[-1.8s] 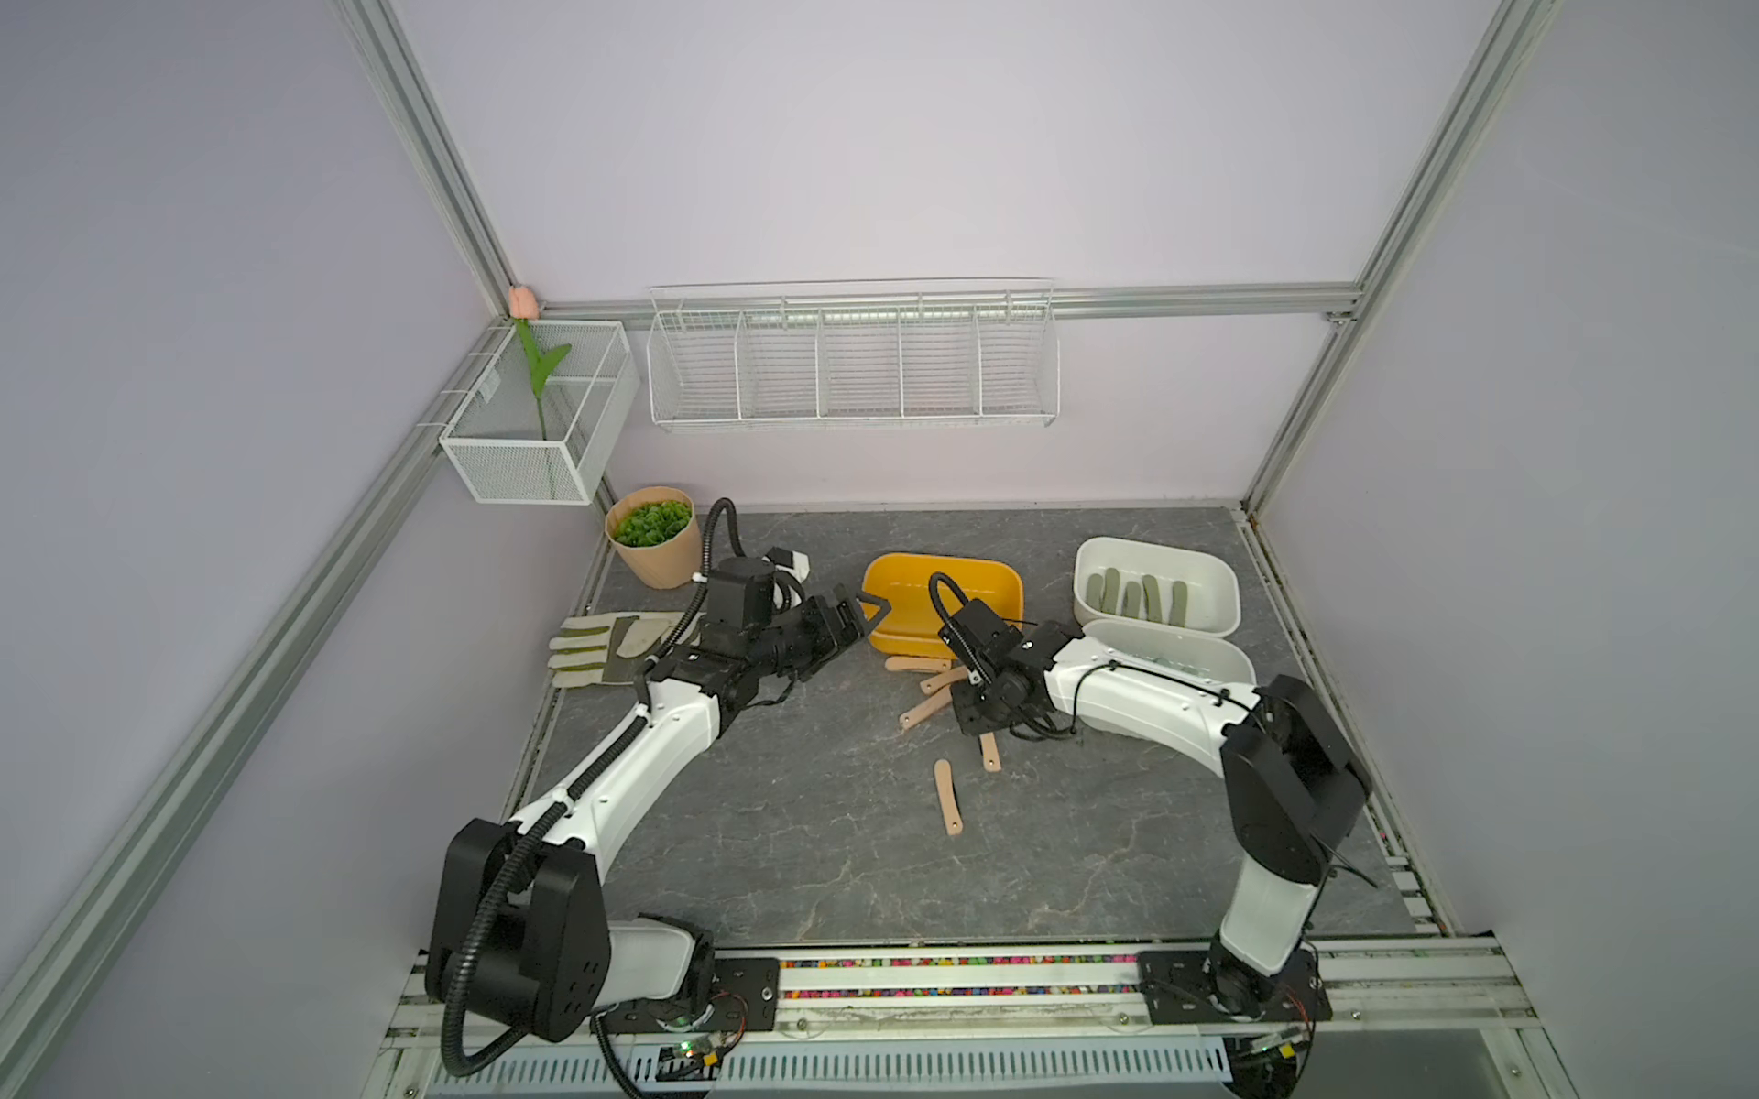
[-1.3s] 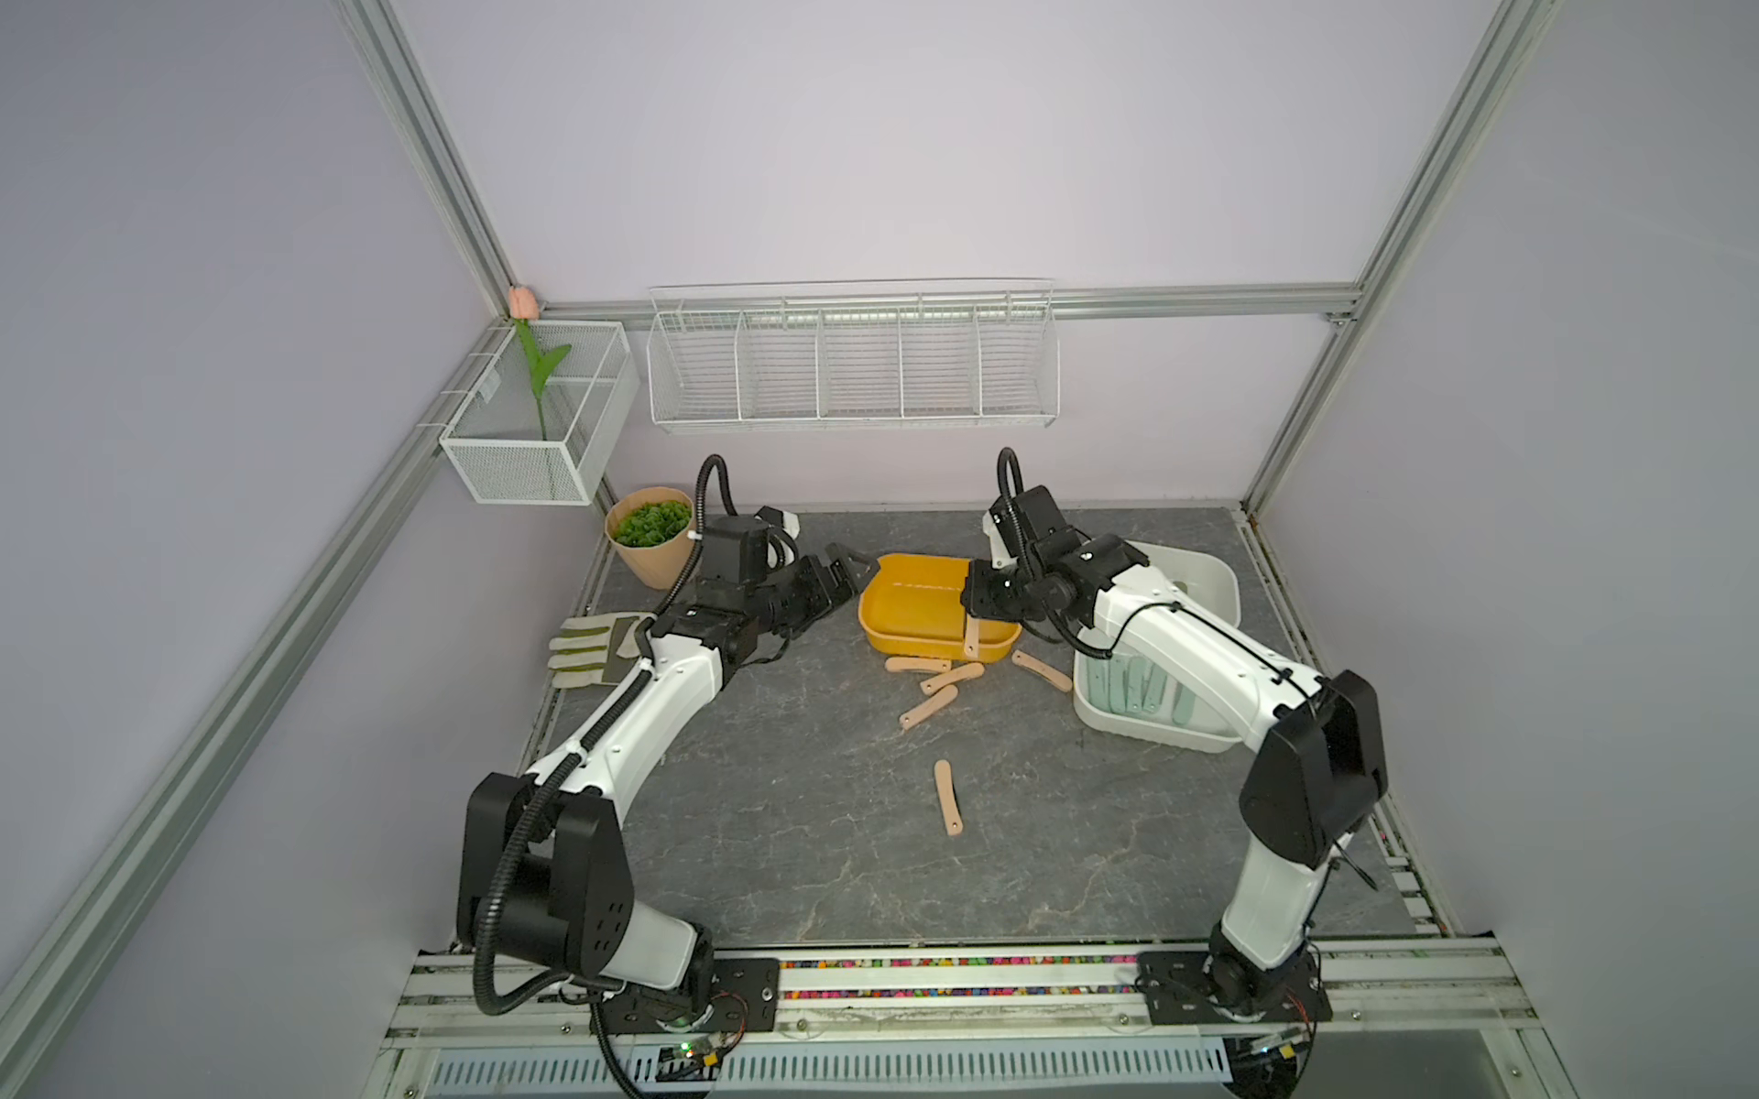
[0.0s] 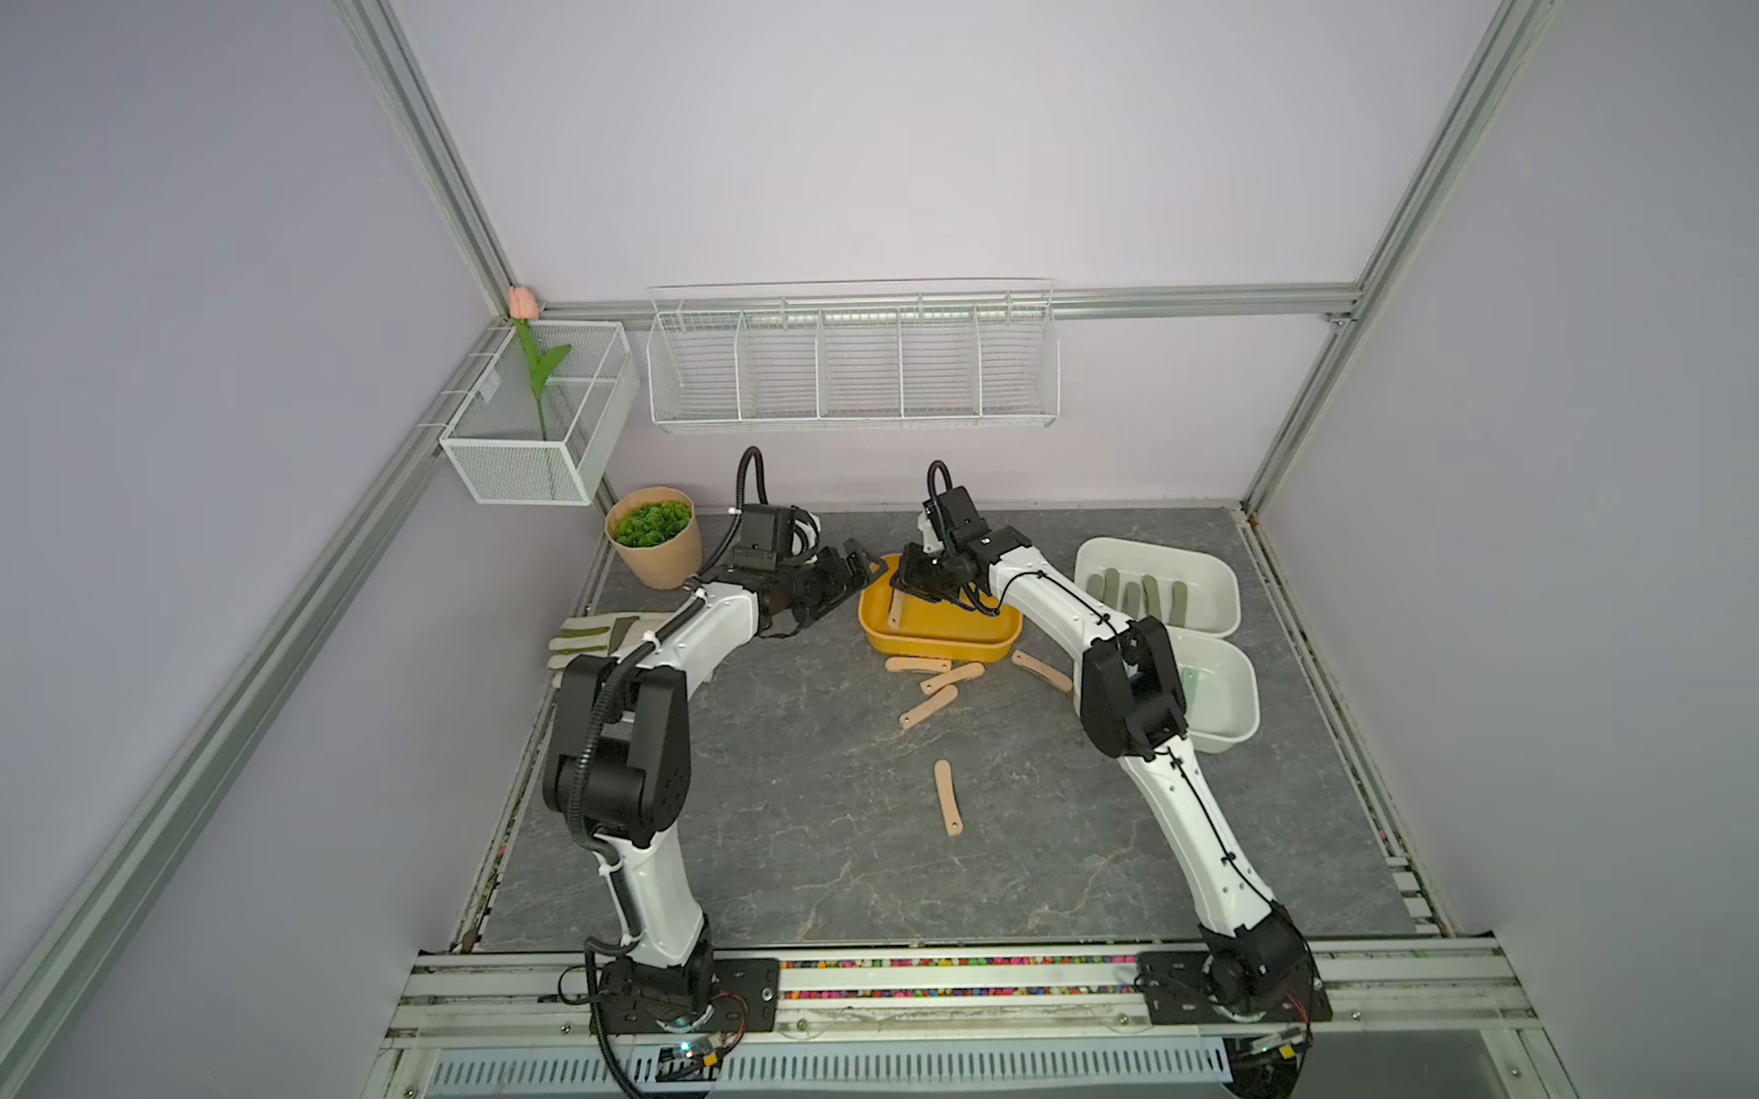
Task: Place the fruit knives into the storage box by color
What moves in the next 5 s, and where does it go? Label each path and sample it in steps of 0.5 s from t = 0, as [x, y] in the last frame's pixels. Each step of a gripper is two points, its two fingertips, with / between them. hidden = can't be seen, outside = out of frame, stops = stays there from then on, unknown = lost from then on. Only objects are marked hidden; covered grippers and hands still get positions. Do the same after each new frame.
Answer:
robot's left gripper: [842, 598]/[887, 567] [853, 598]/[893, 565] [871, 599]/[913, 567] [881, 609]/[922, 577] [870, 571]/[911, 539] [831, 605]/[878, 576] [815, 652]/[864, 620] stops
robot's right gripper: [892, 581]/[903, 585] [882, 588]/[892, 591] [880, 604]/[890, 607] [879, 606]/[900, 613] [889, 588]/[917, 597] [926, 603]/[961, 609] [936, 745]/[980, 735] [931, 775]/[971, 761] [928, 789]/[963, 776] stops

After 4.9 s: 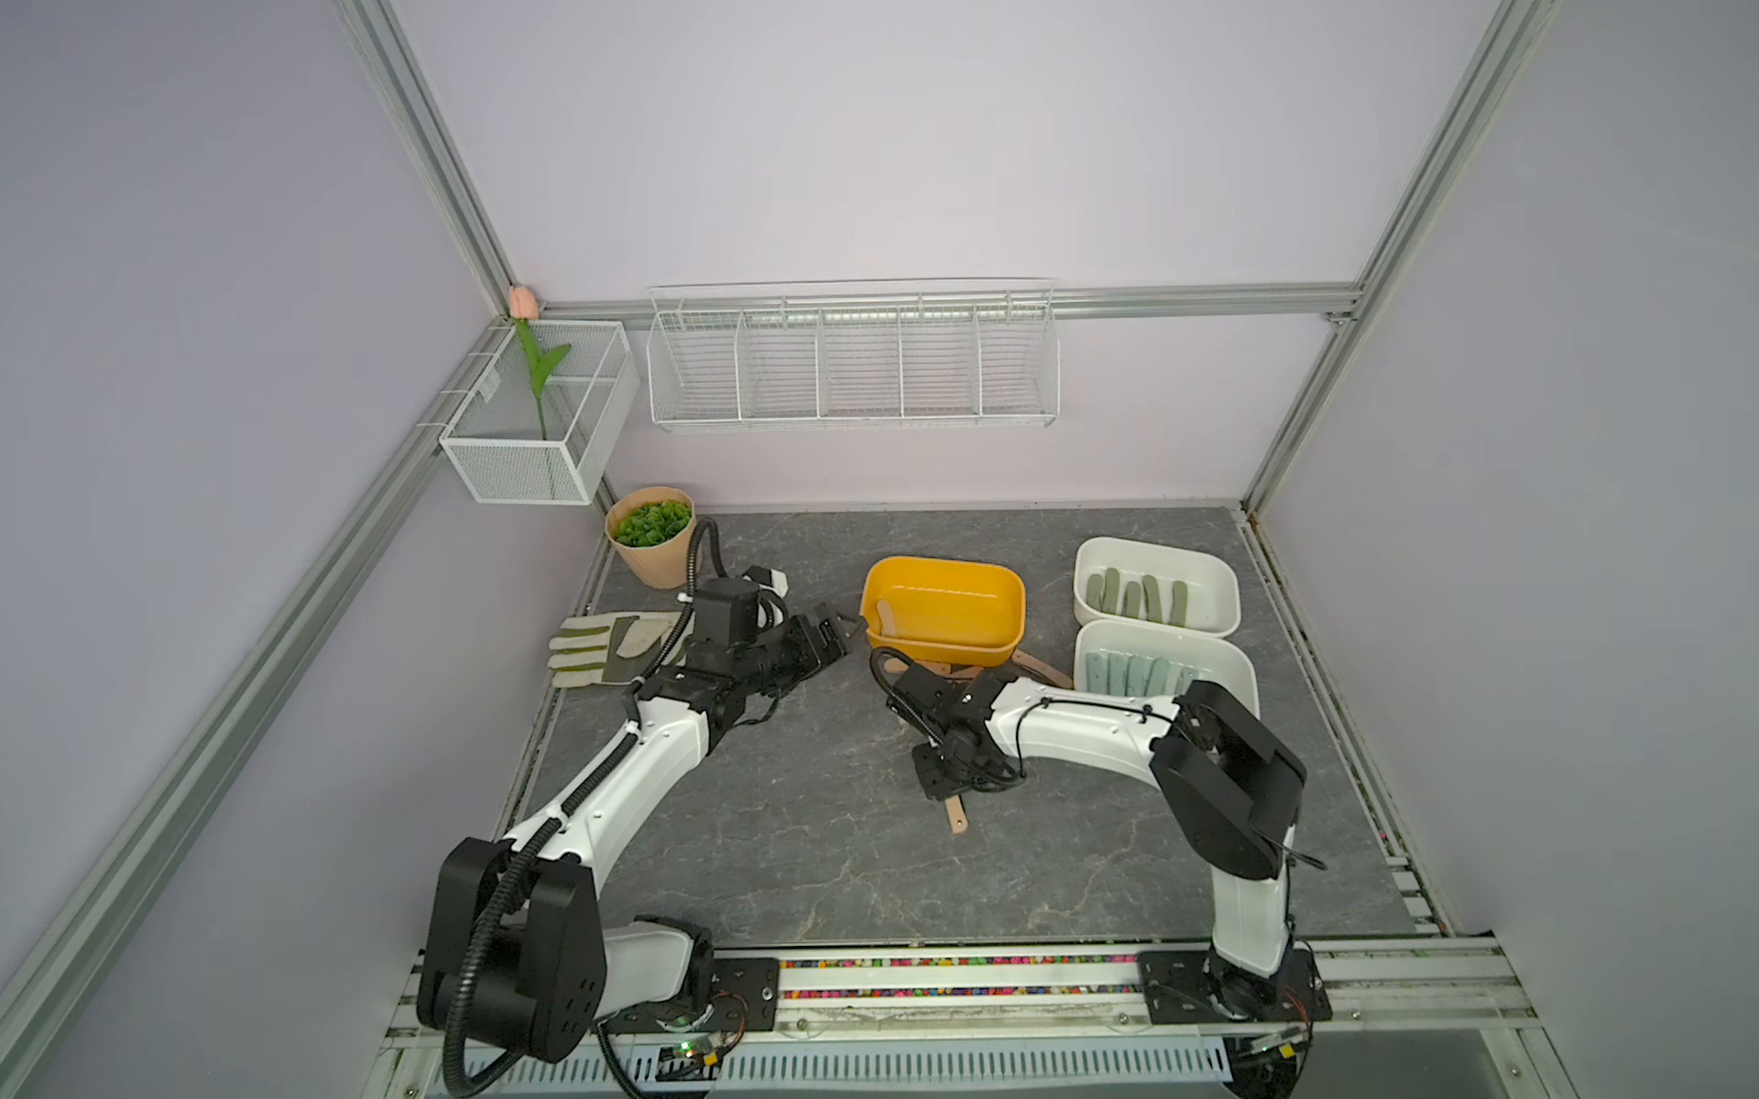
pink fruit knife: [951, 794] [954, 772] [944, 685] [930, 606] [923, 611] [915, 616] [910, 630] stops
robot's left gripper: [817, 656]/[864, 624] [821, 651]/[865, 617] [823, 628]/[866, 594] [821, 607]/[865, 573] [835, 587]/[878, 555] [847, 599]/[888, 566] [859, 631]/[899, 597] [858, 643]/[898, 608] [852, 634]/[891, 598] stops
robot's right gripper: [938, 785]/[957, 779] [941, 758]/[958, 754] [934, 654]/[950, 655] [923, 579]/[936, 583] [915, 574]/[927, 579] [912, 593]/[924, 598] [906, 626]/[918, 630] [905, 637]/[917, 640] [895, 610]/[907, 612] [891, 624]/[903, 626] [883, 626]/[903, 630]

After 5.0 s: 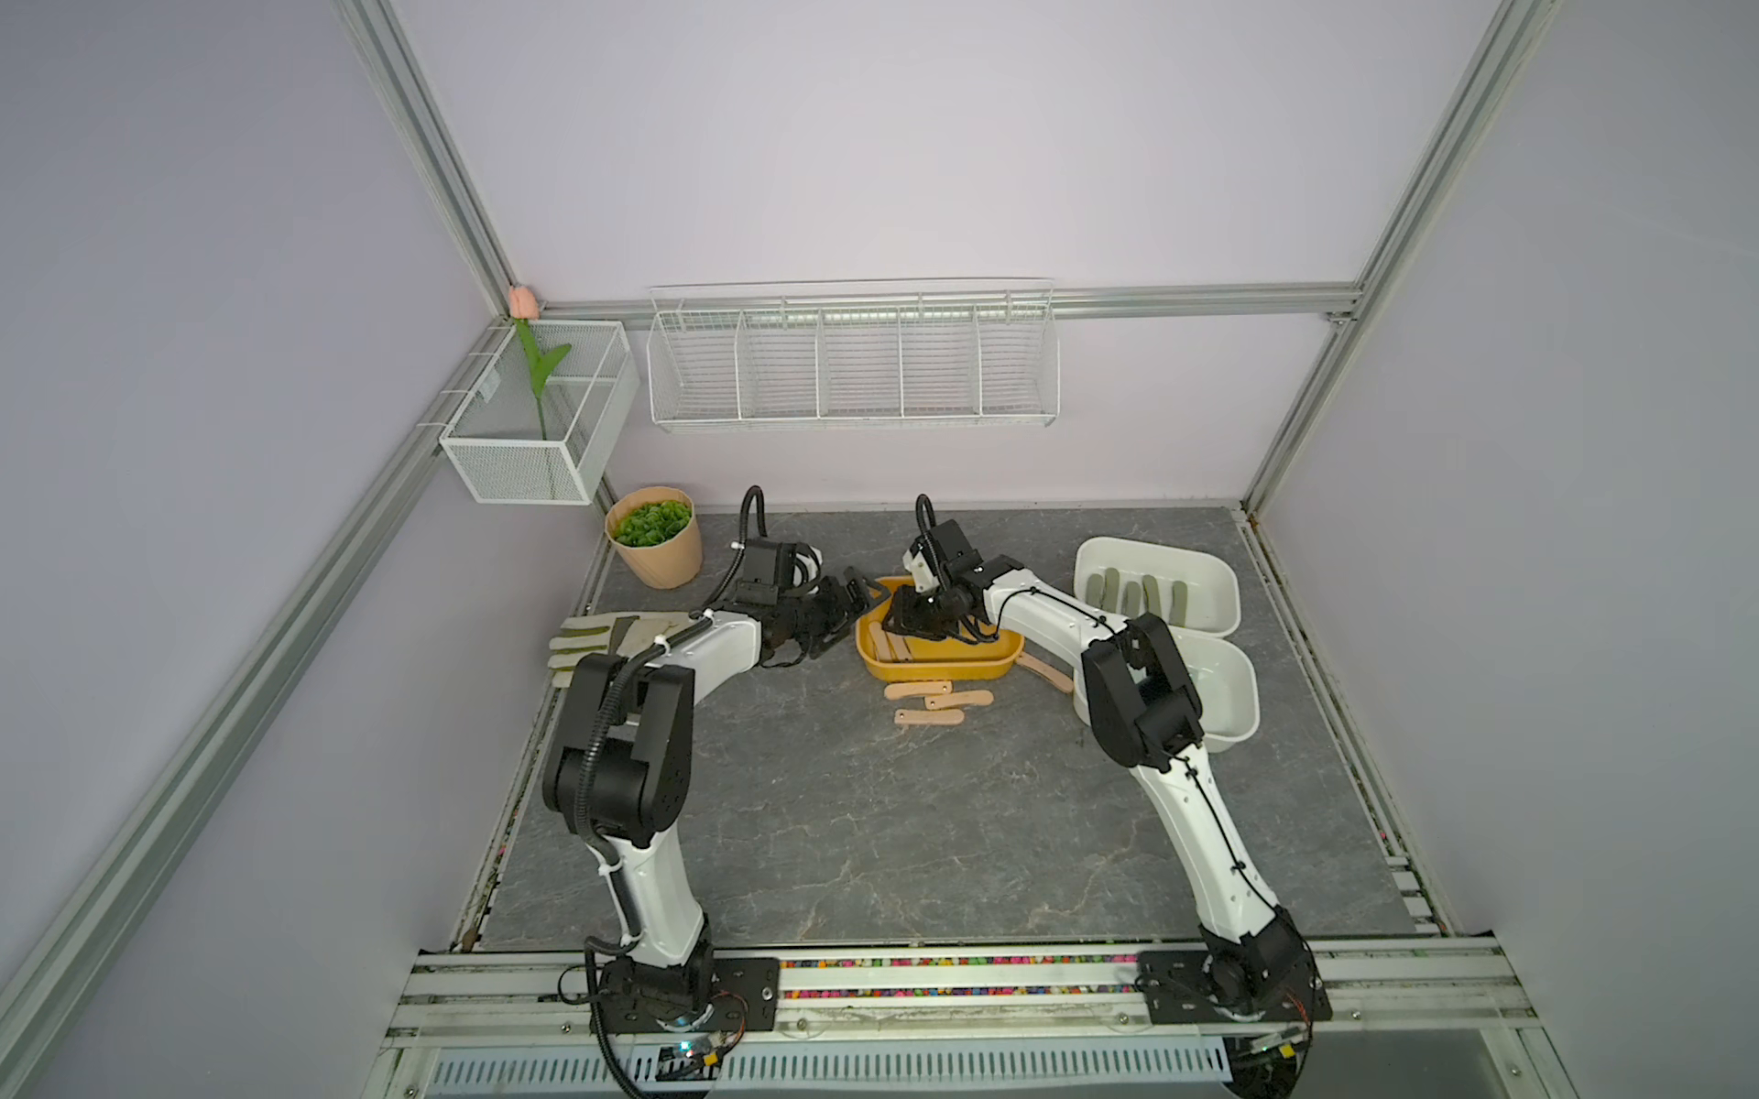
robot's left gripper: [850, 629]/[889, 594] [841, 619]/[881, 584] [833, 669]/[878, 636] [827, 682]/[872, 646] [827, 681]/[872, 646] [828, 678]/[872, 644] [823, 676]/[869, 642] [800, 668]/[845, 632] stops
robot's right gripper: [883, 626]/[903, 630] [887, 611]/[919, 616] [934, 678]/[982, 680] [942, 730]/[991, 729] [924, 711]/[971, 710] [898, 753]/[937, 742] [900, 754]/[941, 737] [890, 736]/[928, 720] [891, 725]/[923, 709] stops

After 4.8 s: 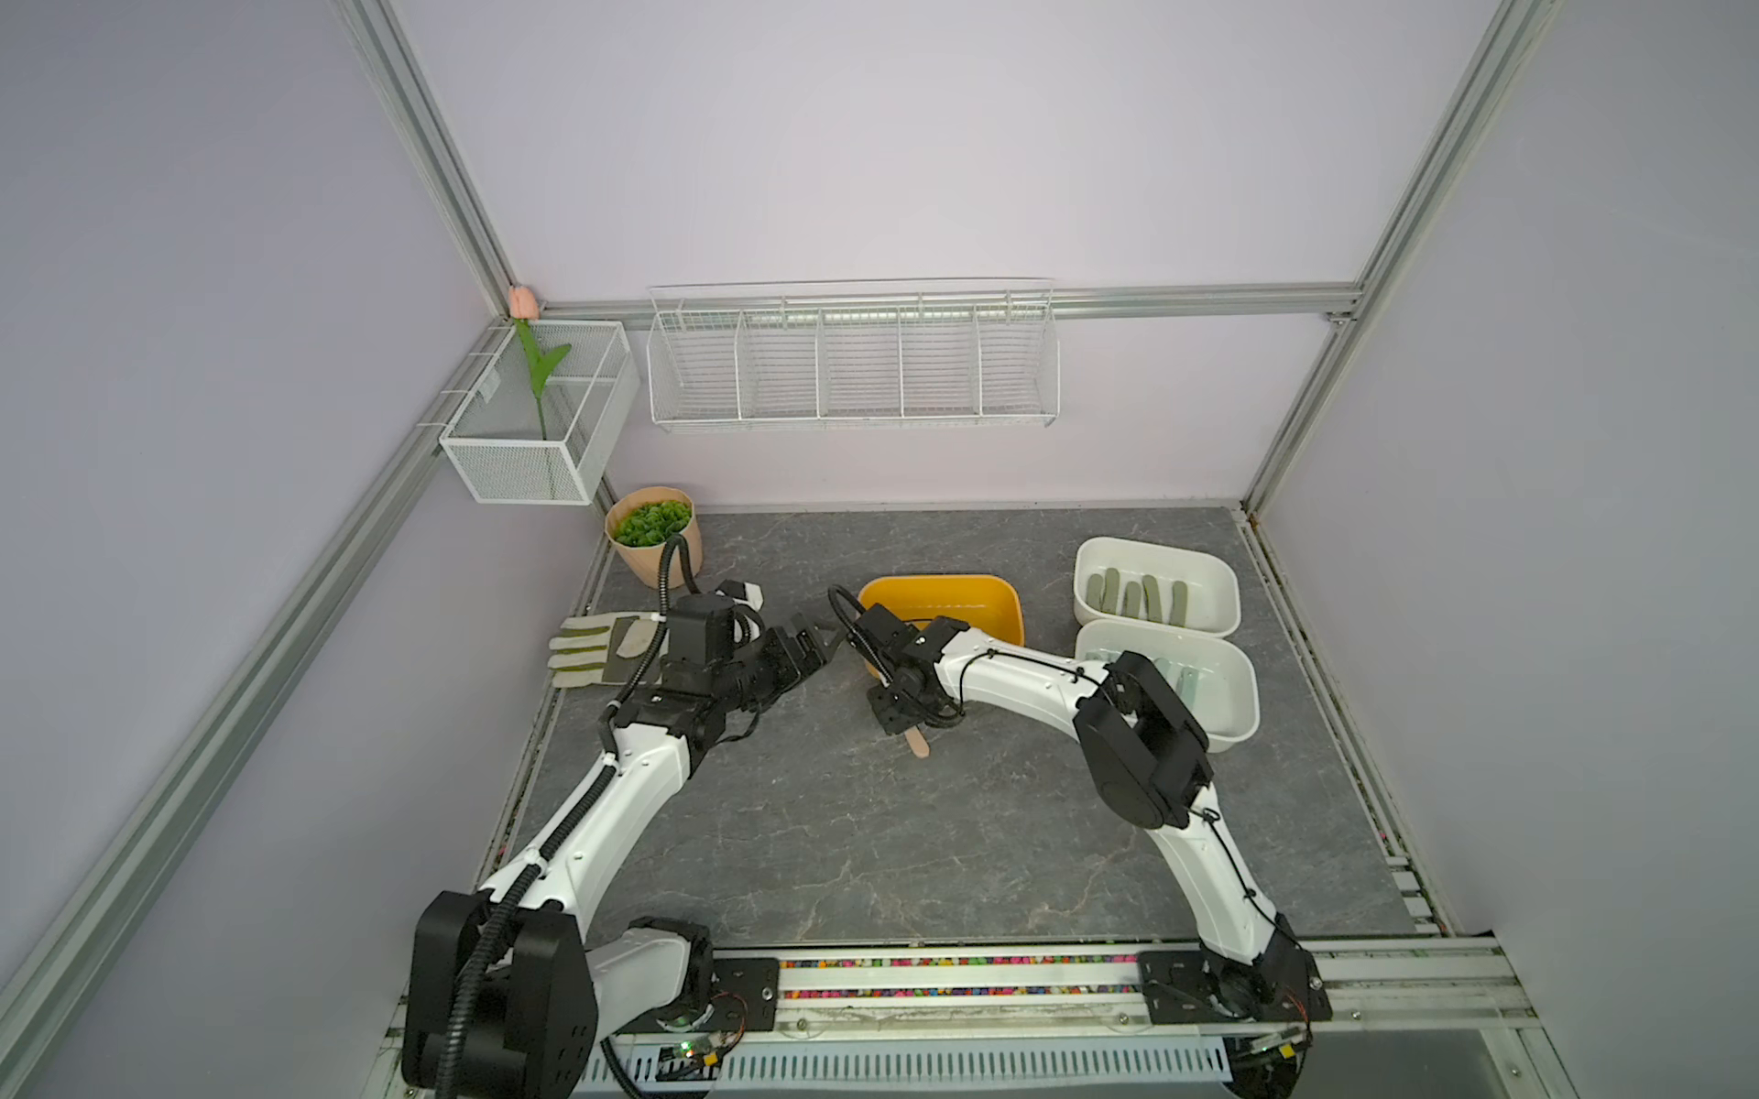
pink fruit knife: [910, 728] [915, 736] [913, 690] [926, 610] [925, 621] [923, 631] stops
robot's left gripper: [798, 668]/[843, 632] [798, 668]/[843, 632] [799, 649]/[840, 609] [809, 617]/[850, 578] [824, 617]/[866, 579] [829, 619]/[871, 581] [831, 617]/[872, 580] [834, 618]/[875, 581] [837, 618]/[879, 581] [836, 615]/[878, 579] [829, 653]/[875, 619]
robot's right gripper: [894, 718]/[911, 709] [900, 727]/[914, 720] [898, 673]/[913, 668] [914, 589]/[929, 590] [908, 600]/[922, 603] [914, 611]/[927, 613] [914, 614]/[927, 617] [916, 623]/[929, 625] [911, 622]/[930, 626] [917, 620]/[938, 624] [945, 640]/[981, 647]

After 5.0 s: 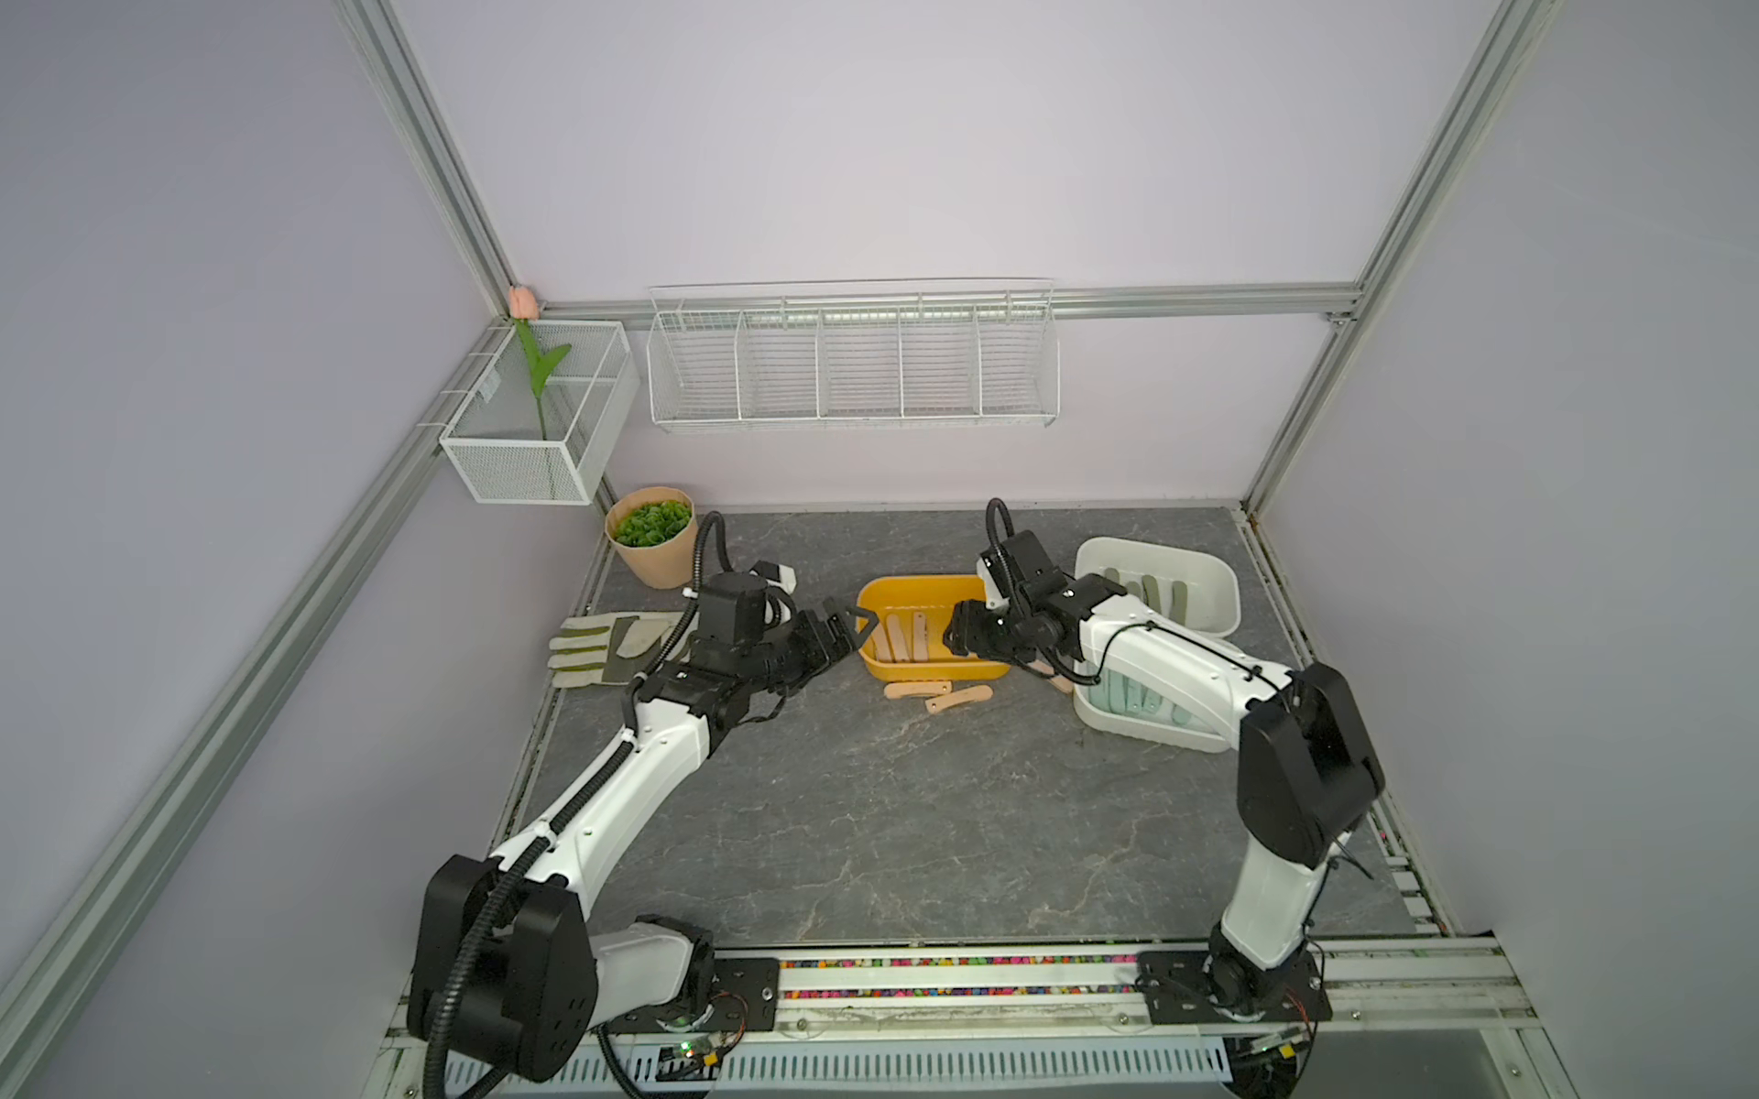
robot's left gripper: [829, 653]/[875, 619] [830, 657]/[877, 624] [835, 661]/[882, 627] [836, 662]/[883, 628] [838, 661]/[885, 627] [891, 684]/[941, 655] [906, 658]/[957, 632] [898, 646]/[948, 620] [903, 618]/[954, 593] stops
robot's right gripper: [945, 640]/[981, 646] [998, 706]/[1038, 708] [996, 697]/[1034, 696] [976, 682]/[1008, 681] [960, 665]/[991, 664] [996, 680]/[1029, 681] [1009, 660]/[1047, 662] [1005, 665]/[1047, 665] stops

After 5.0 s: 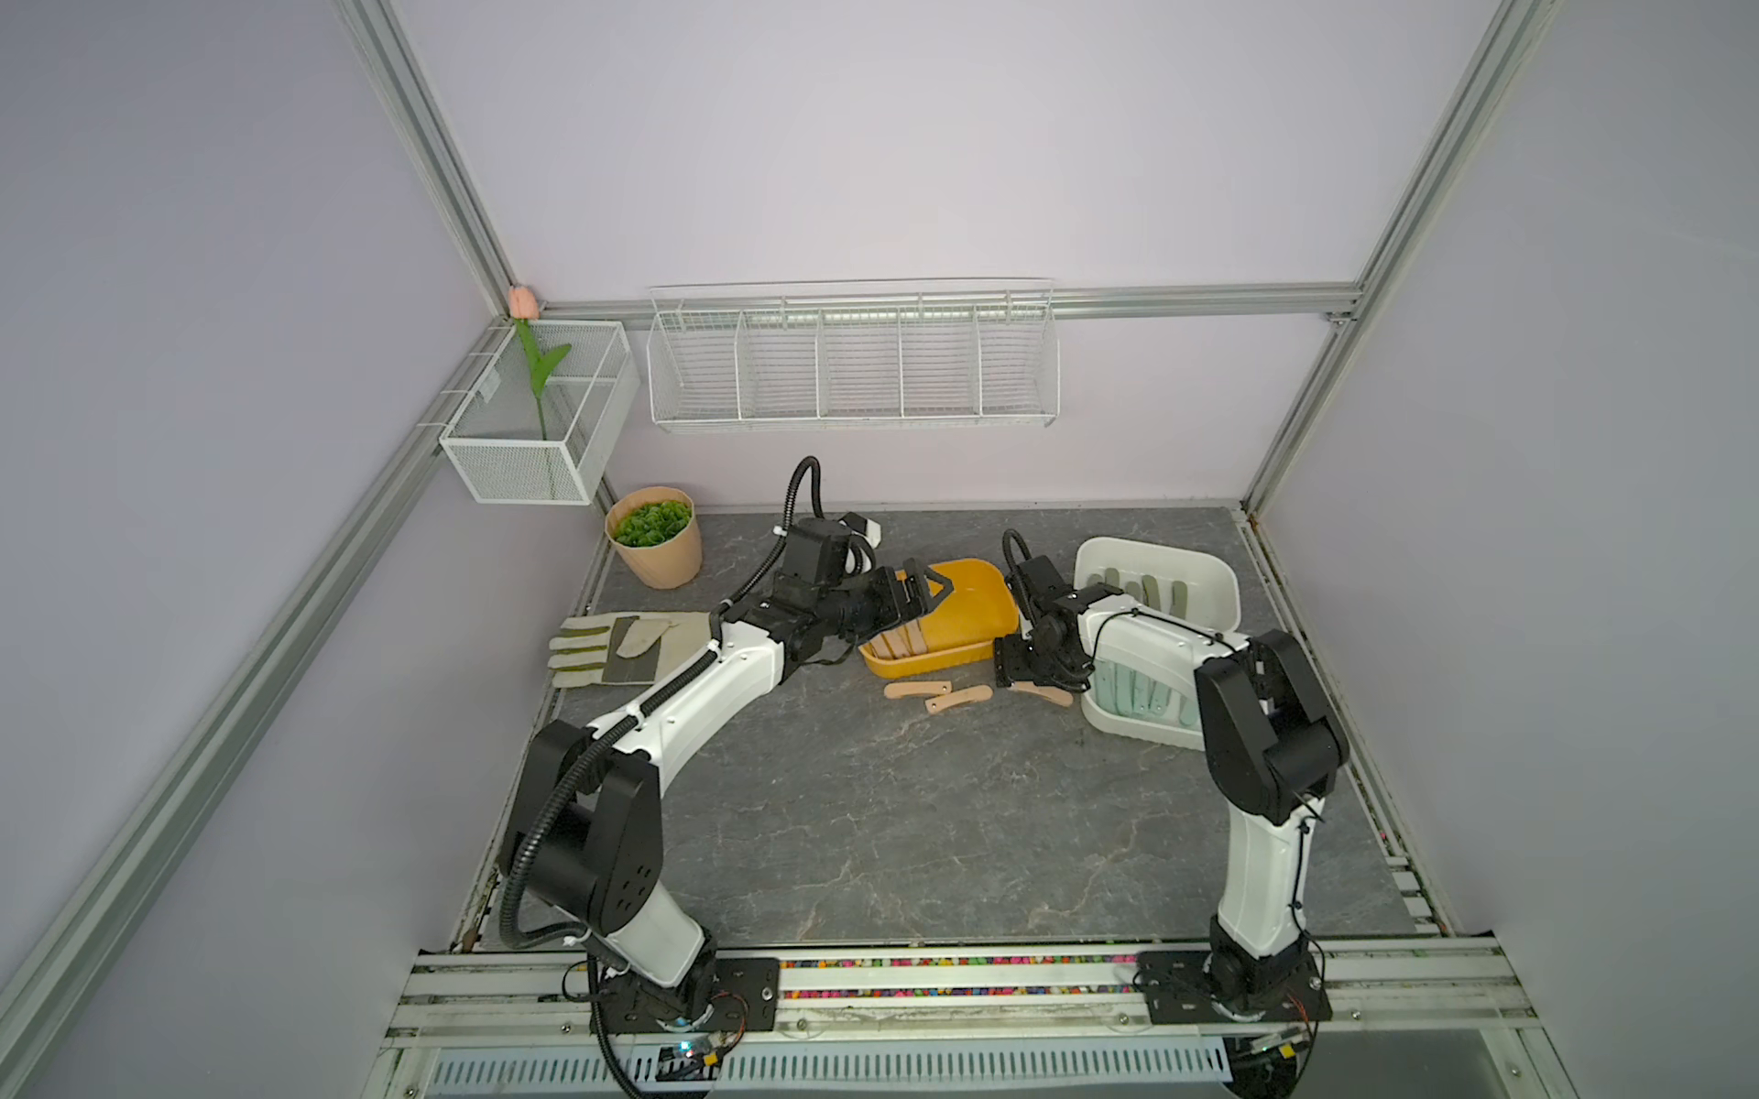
pink fruit knife: [1042, 692] [1036, 701] [1032, 705] [1029, 706] [1033, 709] [1047, 687] [1009, 609] [965, 582] [950, 600] [941, 618] [936, 625]
robot's left gripper: [901, 612]/[951, 587] [902, 612]/[952, 587] [902, 616]/[951, 591] [901, 615]/[950, 591] [891, 627]/[937, 599] [880, 622]/[923, 591] [845, 595]/[887, 561] stops
robot's right gripper: [1000, 677]/[1049, 676] [993, 690]/[1040, 691] [992, 716]/[1036, 713] [1014, 725]/[1044, 722] [1025, 725]/[1039, 723] [1051, 714]/[1066, 714] [1011, 611]/[1025, 610] [963, 593]/[976, 591] [945, 611]/[957, 610] [941, 627]/[953, 627] [935, 627]/[949, 627]

